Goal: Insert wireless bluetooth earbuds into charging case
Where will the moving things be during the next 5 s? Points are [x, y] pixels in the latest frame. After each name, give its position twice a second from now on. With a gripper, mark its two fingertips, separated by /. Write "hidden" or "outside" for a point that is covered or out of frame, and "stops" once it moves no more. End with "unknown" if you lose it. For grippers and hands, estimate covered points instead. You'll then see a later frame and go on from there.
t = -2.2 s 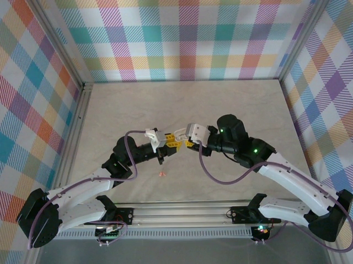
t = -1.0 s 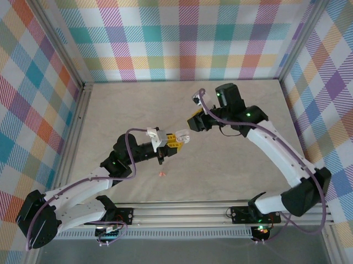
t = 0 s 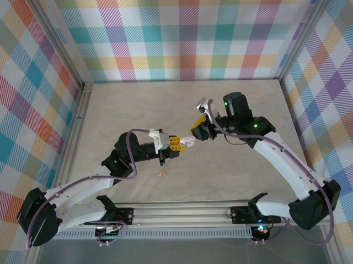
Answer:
white charging case: [187, 141] [185, 140] [185, 136] [186, 132] [186, 129] [186, 126] [190, 117] [190, 133] [192, 131] stops
robot's left gripper: [185, 142]/[185, 145] [184, 140]/[185, 143] [182, 136]/[183, 138] [183, 131]/[184, 133] [185, 130]/[185, 132] [185, 127]/[185, 131] [164, 119]/[177, 131] [126, 138]/[146, 137] [122, 144]/[141, 141] [122, 148]/[141, 146] [131, 153]/[144, 151]
robot's right gripper: [190, 130]/[195, 123] [191, 131]/[196, 121] [191, 140]/[195, 130] [191, 139]/[195, 128] [189, 131]/[191, 123] [187, 128]/[186, 126] [191, 118]/[192, 117] [190, 134]/[192, 134] [193, 128]/[198, 129] [198, 131]/[205, 131] [199, 128]/[206, 127]

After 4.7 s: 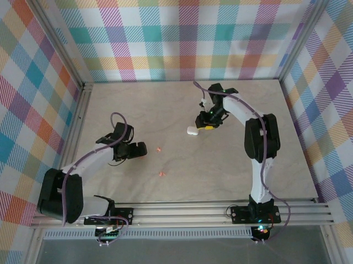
pink charging case: [140, 152] [140, 152] [140, 152] hidden [164, 137] [171, 133] [172, 133] [173, 132] [175, 126] [177, 115] [180, 104]
robot's left gripper: [126, 154]/[143, 151] [133, 153]/[146, 152] [136, 153]/[144, 153] [144, 146]/[151, 147] [166, 135]/[171, 140] [171, 133]/[175, 139] [173, 134]/[177, 140] [171, 134]/[176, 140] [158, 115]/[174, 126] [162, 118]/[172, 123] [172, 109]/[176, 113]
robot's right gripper: [199, 128]/[206, 128] [198, 127]/[205, 126] [196, 123]/[203, 123] [190, 117]/[196, 120] [181, 128]/[186, 131] [180, 132]/[184, 134] [176, 135]/[180, 136] [177, 134]/[177, 134] [180, 128]/[180, 128] [184, 115]/[184, 115] [186, 106]/[186, 106]

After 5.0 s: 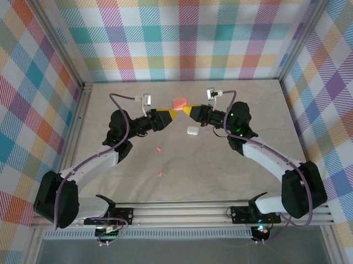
pink charging case: [180, 104] [179, 104] [178, 104] [176, 105] [170, 112] [165, 126] [163, 133] [164, 134] [165, 135] [157, 139] [149, 142]
robot's left gripper: [172, 109]/[176, 113] [174, 108]/[176, 110] [176, 105]/[176, 107] [176, 108]/[176, 108] [168, 113]/[169, 115] [162, 127]/[164, 131] [162, 133]/[163, 137] [162, 133]/[163, 136] [164, 137]/[165, 141] [158, 142]/[160, 144] [146, 145]/[149, 148]
robot's right gripper: [186, 106]/[186, 106] [185, 107]/[185, 107] [184, 107]/[184, 107] [183, 107]/[183, 107] [182, 110]/[185, 106] [175, 124]/[179, 113] [169, 132]/[172, 120] [168, 127]/[173, 116] [170, 121]/[176, 112] [182, 111]/[189, 107] [177, 153]/[183, 148]

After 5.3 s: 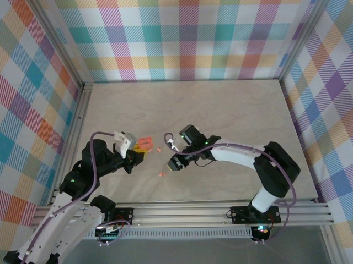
pink charging case: [145, 145] [142, 147] [142, 149] [142, 150] [142, 151] [141, 151] [141, 151] [141, 151] [141, 151] [141, 150] [148, 145]
pink earbud: [159, 150] hidden hidden hidden hidden hidden hidden hidden hidden [162, 150] [175, 131]
robot's left gripper: [144, 148]/[146, 150] [141, 151]/[143, 153] [140, 151]/[143, 154] [140, 153]/[143, 155] [139, 155]/[142, 158] [140, 155]/[142, 158] [140, 155]/[142, 157] [140, 155]/[142, 157] [139, 154]/[142, 157] [139, 154]/[142, 156] [146, 150]/[149, 152]
robot's right gripper: [169, 165]/[173, 160] [159, 153]/[163, 149] [158, 152]/[162, 148] [159, 152]/[163, 149] [163, 150]/[165, 148] [160, 150]/[163, 147] [158, 149]/[161, 146] [158, 150]/[161, 148] [159, 149]/[160, 149] [165, 146]/[165, 146] [180, 127]/[180, 126]

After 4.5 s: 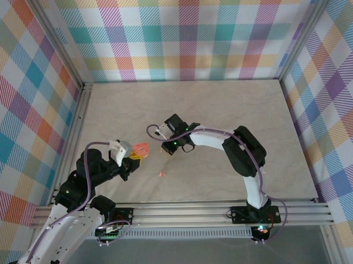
pink charging case: [141, 150] [148, 145] [158, 138] [166, 132] [166, 127] [163, 124] [163, 124] [163, 123] [163, 124] [164, 127] [165, 128]
pink earbud: [162, 150] [175, 131] [181, 120] [172, 122] [162, 123] [159, 121] [158, 121] [158, 121] [159, 122] [160, 125] [161, 127]
robot's left gripper: [139, 154]/[142, 156] [147, 149]/[149, 152] [157, 140]/[158, 143] [166, 132]/[168, 135] [167, 131]/[169, 134] [165, 128]/[167, 130] [165, 127]/[167, 130] [164, 127]/[166, 130] [164, 128]/[166, 130] [164, 131]/[166, 134] [164, 132]/[166, 135]
robot's right gripper: [165, 146]/[165, 146] [180, 126]/[180, 126] [188, 116]/[188, 115] [177, 121]/[177, 121] [166, 121]/[166, 121] [163, 119]/[163, 119] [164, 118]/[164, 118] [164, 117]/[164, 116] [164, 119]/[164, 119] [165, 126]/[166, 122] [166, 130]/[168, 124]

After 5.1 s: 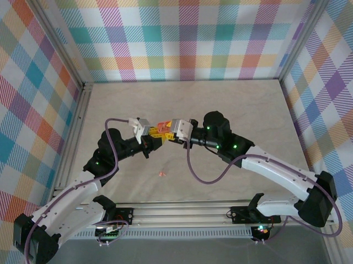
pink charging case: [165, 128] [167, 128] [165, 130] [147, 140] [132, 150] [124, 154] [121, 155] [121, 155] [124, 153] [130, 150] [136, 147]
pink earbud: [161, 127] [163, 127] [161, 129] [144, 140] [128, 150] [121, 154] [118, 155] [118, 155] [120, 153] [127, 150] [133, 147]
robot's left gripper: [164, 132]/[166, 135] [165, 130]/[167, 134] [164, 133]/[166, 136] [147, 143]/[149, 146] [130, 155]/[133, 158] [121, 159]/[124, 162] [120, 159]/[123, 162] [120, 159]/[123, 162] [120, 159]/[123, 162] [121, 159]/[124, 162] [130, 156]/[133, 159]
robot's right gripper: [166, 132]/[168, 125] [177, 128]/[180, 121] [181, 128]/[185, 124] [184, 149]/[188, 146] [164, 166]/[167, 160] [162, 171]/[164, 165] [161, 175]/[163, 168] [160, 175]/[162, 168] [160, 175]/[162, 170] [162, 170]/[163, 168] [168, 139]/[170, 137]

